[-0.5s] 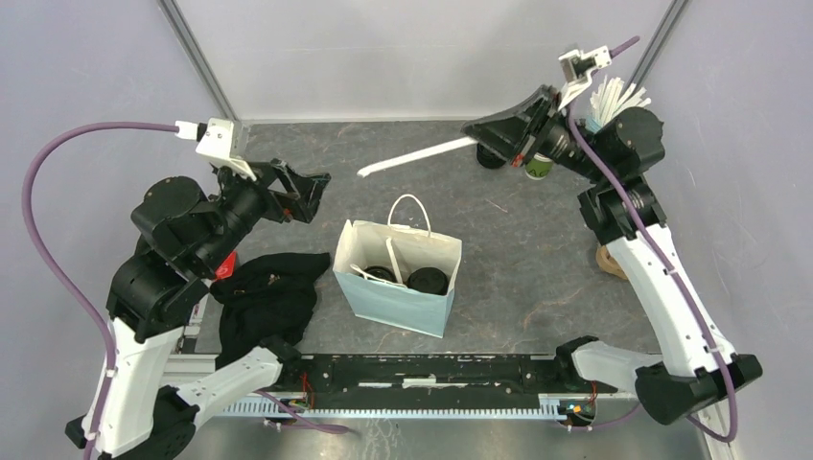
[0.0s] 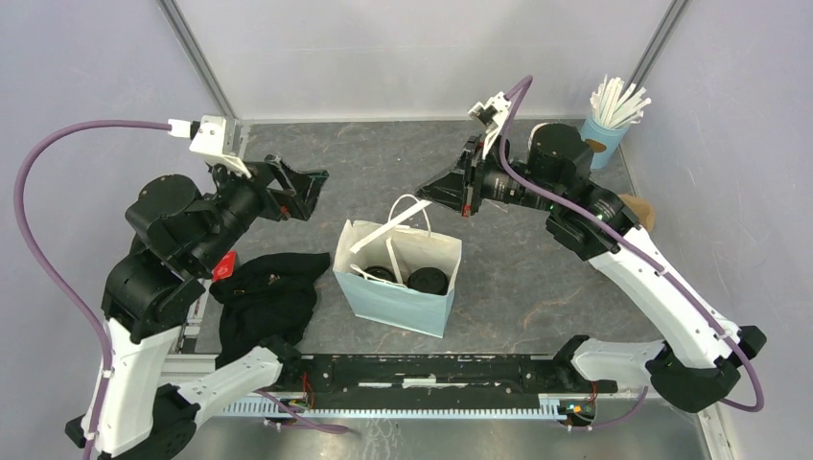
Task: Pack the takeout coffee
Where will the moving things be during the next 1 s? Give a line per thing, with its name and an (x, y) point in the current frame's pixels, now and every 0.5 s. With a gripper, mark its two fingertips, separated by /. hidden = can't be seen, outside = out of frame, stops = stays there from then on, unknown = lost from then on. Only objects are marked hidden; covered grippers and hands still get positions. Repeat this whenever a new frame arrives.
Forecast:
robot's left gripper: (285, 163)/(328, 169) (287, 166)/(326, 162) (278, 166)/(312, 156)
robot's right gripper: (416, 190)/(416, 190) (386, 232)/(395, 221) (483, 215)/(518, 189)

